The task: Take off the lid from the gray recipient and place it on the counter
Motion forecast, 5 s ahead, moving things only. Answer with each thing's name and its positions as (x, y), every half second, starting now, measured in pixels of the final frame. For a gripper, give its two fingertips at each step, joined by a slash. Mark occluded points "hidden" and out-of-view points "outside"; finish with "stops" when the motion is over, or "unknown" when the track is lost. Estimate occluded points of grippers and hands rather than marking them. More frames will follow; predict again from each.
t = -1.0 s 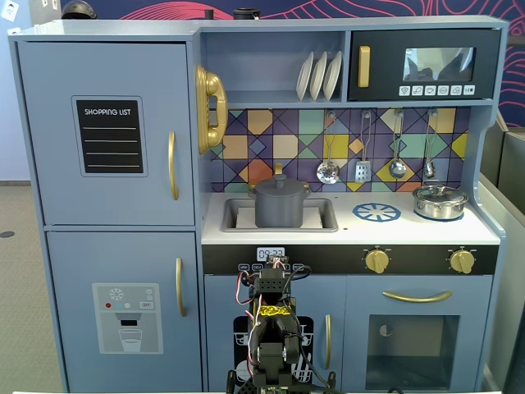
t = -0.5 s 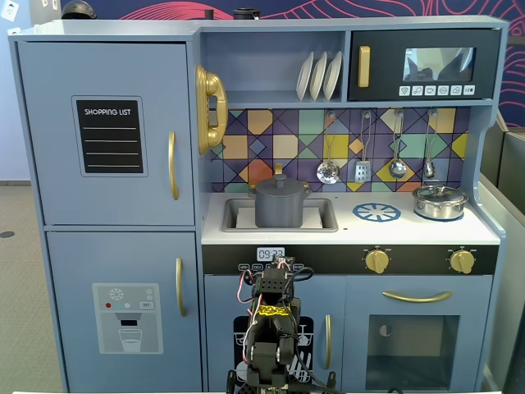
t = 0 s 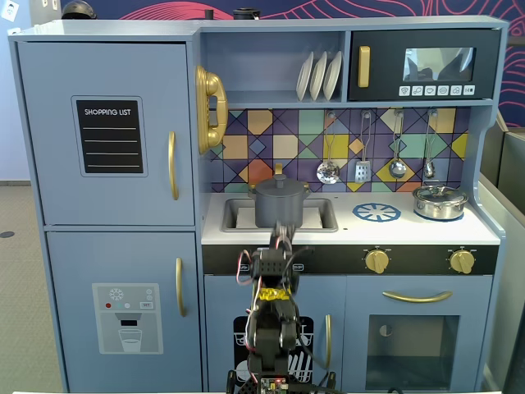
gray pot lid: (280, 186) (280, 186) (280, 186) (280, 186) (280, 186) (282, 178) (330, 178) (347, 191) (354, 207) (360, 223) (365, 226)
black robot gripper: (279, 240)/(285, 240) (271, 193)/(284, 193) (269, 185)/(286, 185) (273, 181)/(289, 181) (276, 179)/(285, 179) (278, 171)/(287, 171) (324, 170)/(332, 172) (341, 183)/(350, 185) (349, 198)/(357, 200) (356, 214)/(365, 216) (361, 216)/(371, 219)

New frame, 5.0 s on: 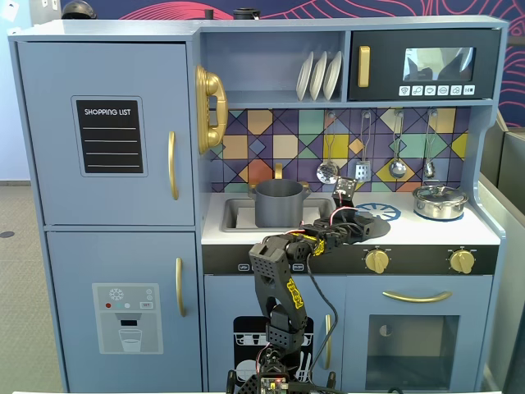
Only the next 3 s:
black robot gripper: (361, 216)/(371, 219) (355, 212)/(374, 217) (312, 203)/(326, 207) (281, 254)/(288, 255) (273, 269)/(278, 269) (270, 276)/(275, 276) (267, 281)/(272, 281)

